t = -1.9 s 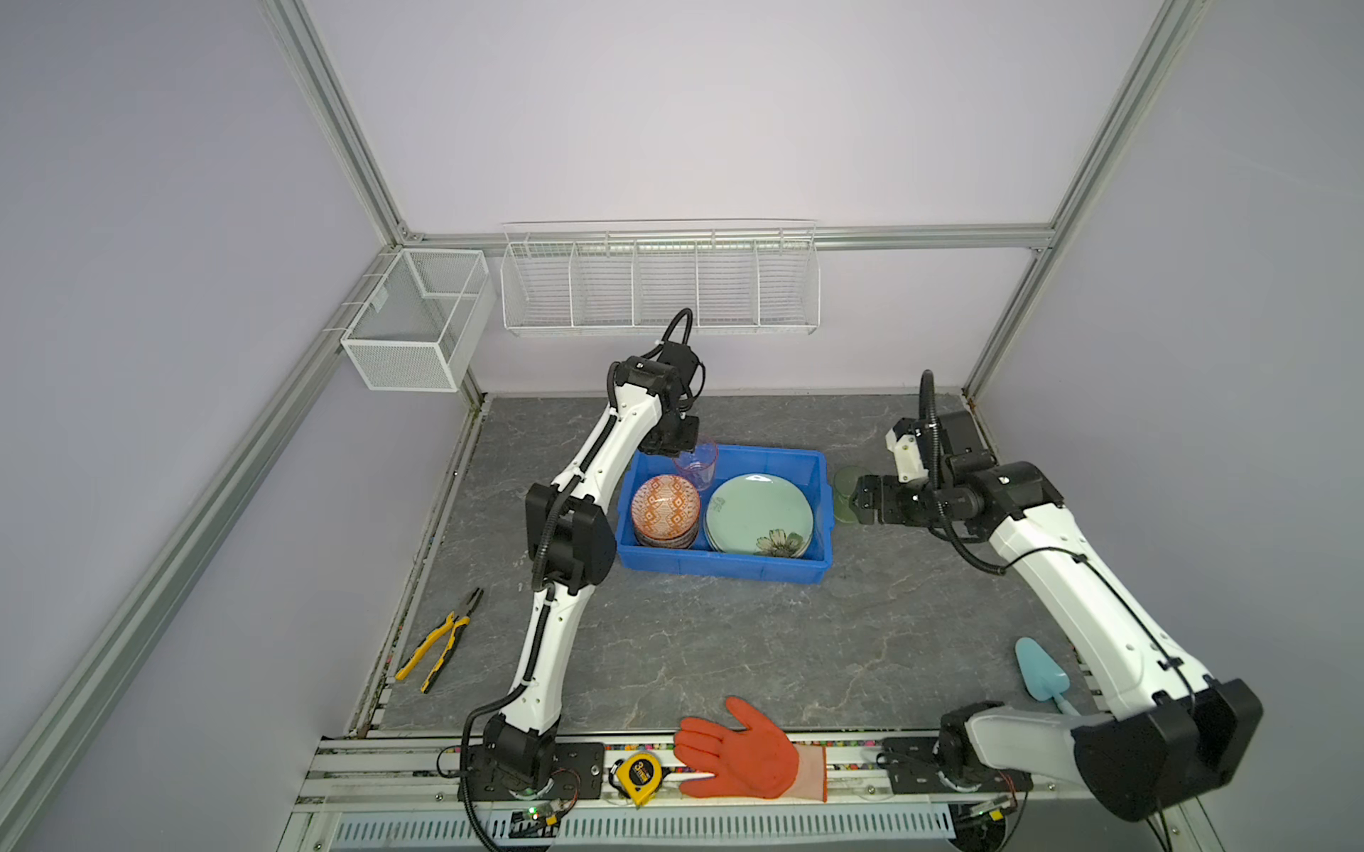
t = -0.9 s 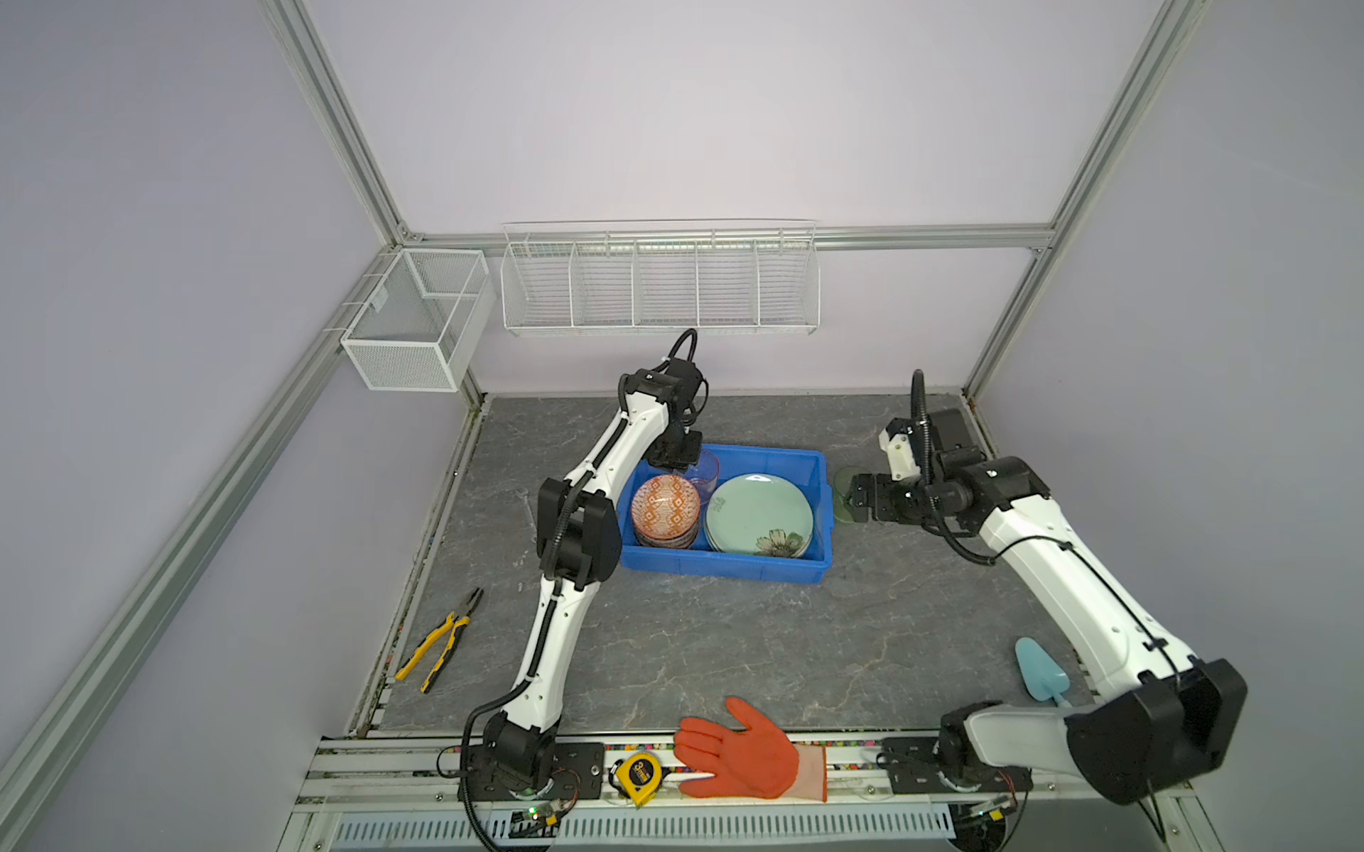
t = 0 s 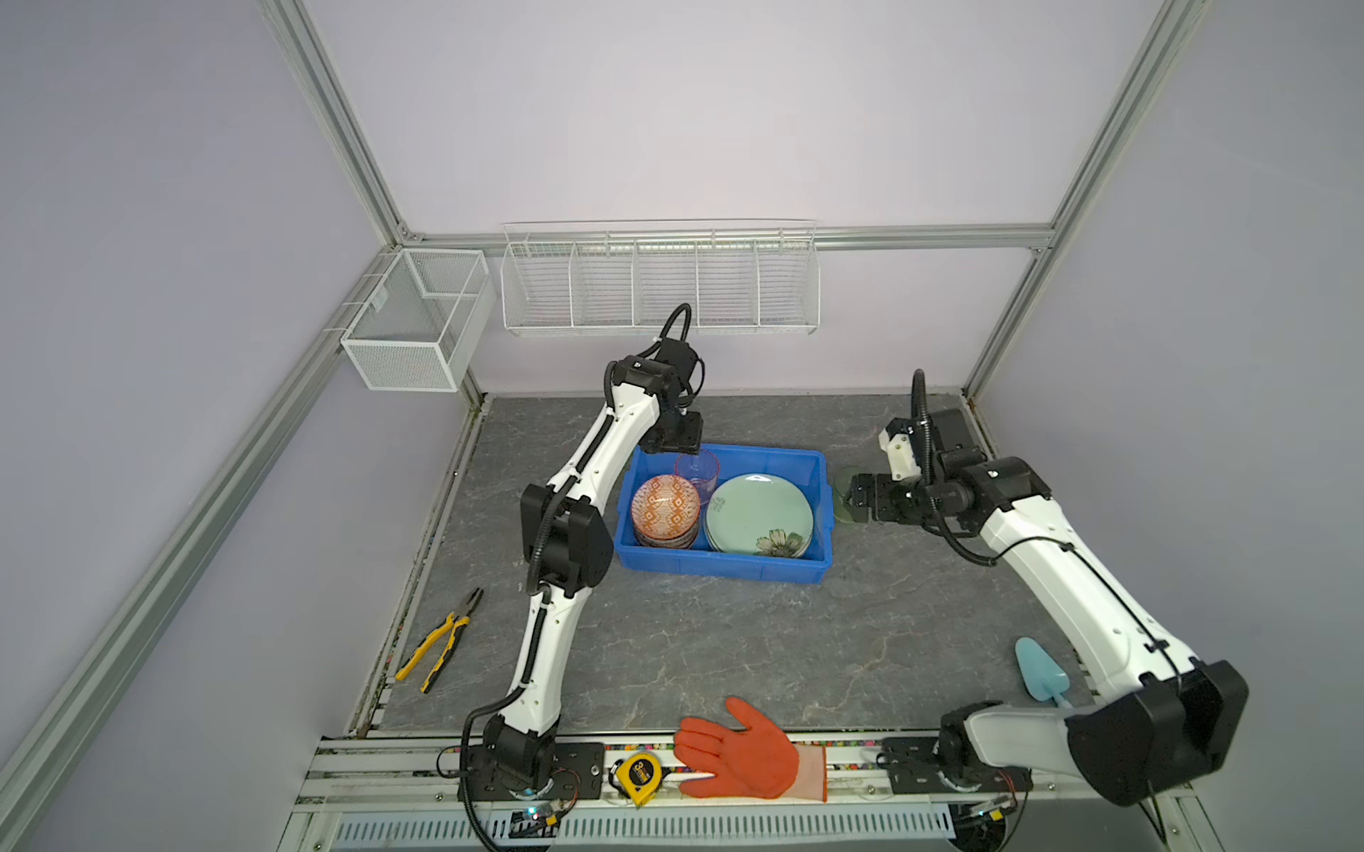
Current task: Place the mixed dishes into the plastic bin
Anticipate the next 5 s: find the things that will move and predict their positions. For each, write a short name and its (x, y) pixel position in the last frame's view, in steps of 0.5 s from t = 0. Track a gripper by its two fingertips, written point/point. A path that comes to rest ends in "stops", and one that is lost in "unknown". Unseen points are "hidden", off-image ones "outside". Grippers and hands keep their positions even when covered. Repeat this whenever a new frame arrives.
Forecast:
translucent green cup: (855, 496) (855, 496) (855, 496) (855, 496) (855, 496) (855, 496) (855, 496) (852, 494) (842, 475) (831, 455) (778, 446)
robot's left gripper: (669, 449)/(699, 452) (658, 428)/(701, 430) (614, 409)/(674, 410) (542, 477)/(604, 465) (542, 495)/(597, 474) (550, 495)/(603, 473) (553, 495)/(605, 472) (553, 496)/(605, 473) (552, 497)/(604, 473) stops
robot's right gripper: (845, 503)/(896, 506) (847, 494)/(898, 497) (865, 475)/(919, 485) (869, 477)/(912, 487) (868, 482)/(896, 489) (865, 488)/(888, 493) (869, 486)/(880, 489) (871, 490)/(876, 492) (883, 487)/(886, 487) (869, 454)/(872, 454) (786, 433)/(789, 433)

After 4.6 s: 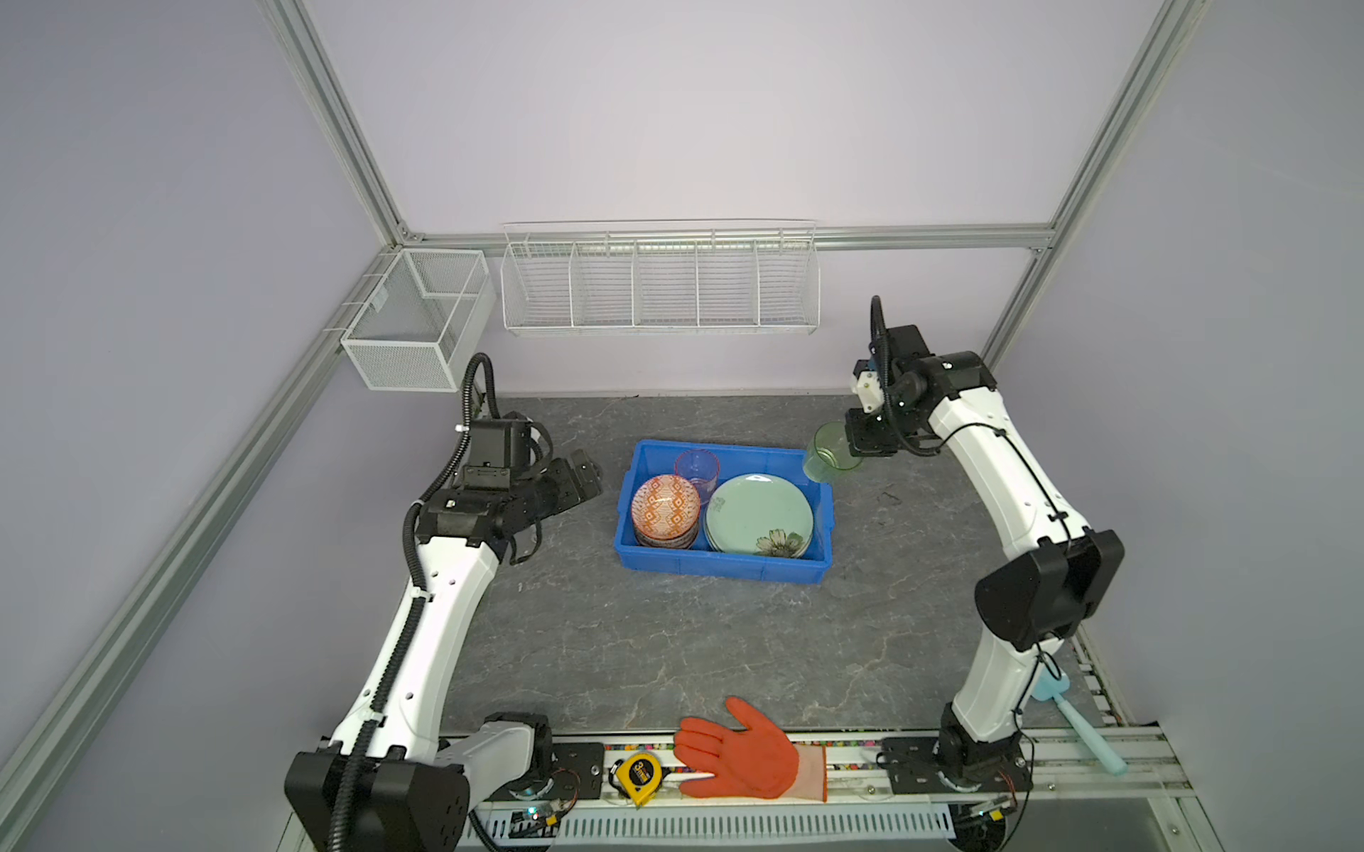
translucent green cup: (829, 452) (765, 445) (724, 442) (718, 444) (711, 447) (706, 453) (701, 459) stops
robot's left gripper: (548, 497)/(599, 472) (542, 502)/(595, 477) (542, 503)/(595, 478) (541, 503)/(594, 478) (540, 503)/(593, 478) (540, 503)/(593, 478) (539, 505)/(592, 480) (537, 505)/(591, 481) (536, 503)/(589, 479) (539, 488)/(593, 472) (517, 498)/(574, 487)
robot's right gripper: (854, 450)/(857, 450) (774, 434)/(776, 434) (738, 437)/(741, 437) (725, 448)/(728, 448) (729, 447)/(731, 447) (728, 448)/(732, 448) (722, 454)/(728, 455) (715, 447)/(724, 448) (734, 424)/(745, 424) (810, 441)/(838, 441) (869, 485)/(922, 485)

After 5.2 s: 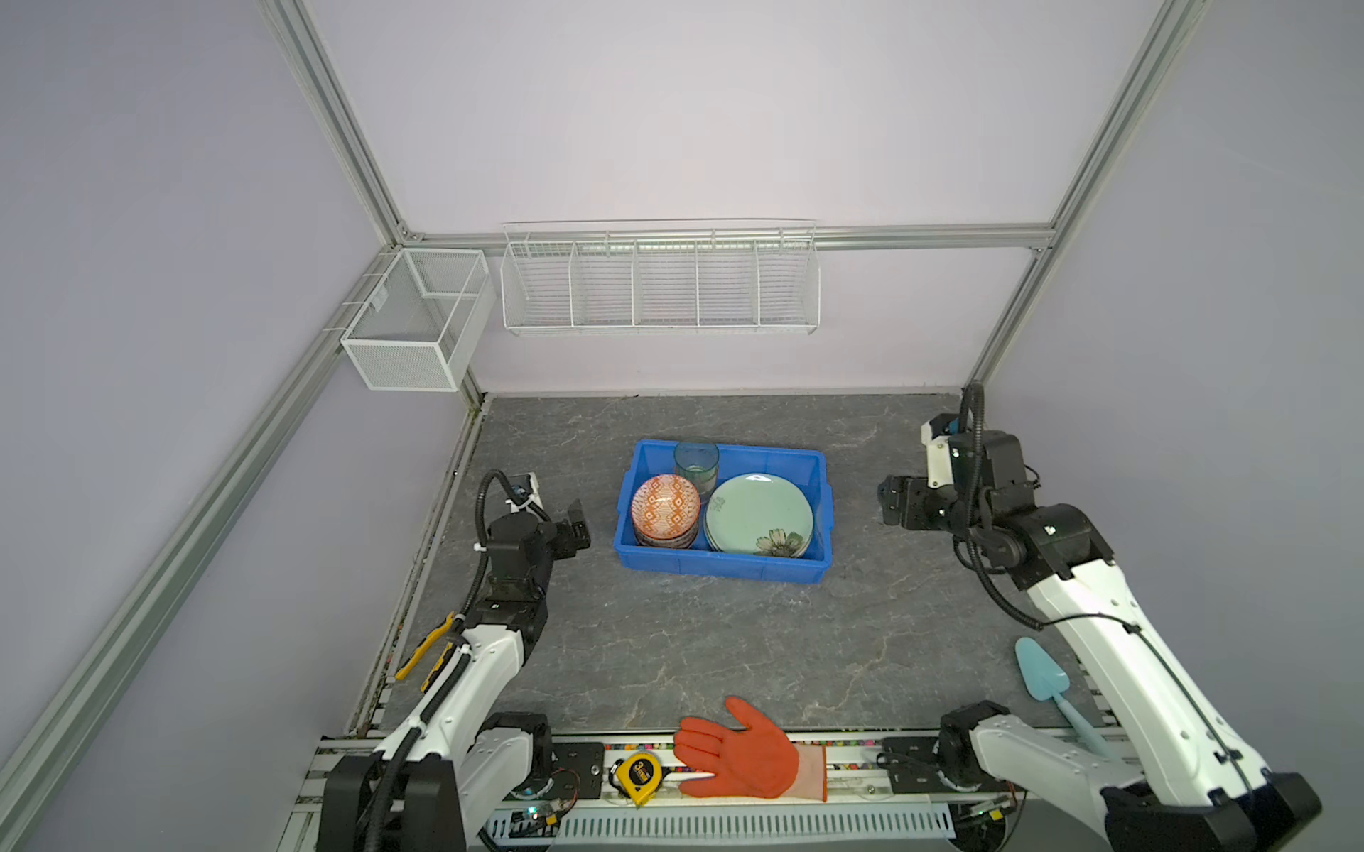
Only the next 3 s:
robot's right gripper: (880, 490)/(934, 491) (893, 490)/(948, 493) (905, 504)/(962, 506) (889, 516)/(942, 515) (892, 510)/(941, 511) (892, 509)/(938, 510) (883, 508)/(927, 507)

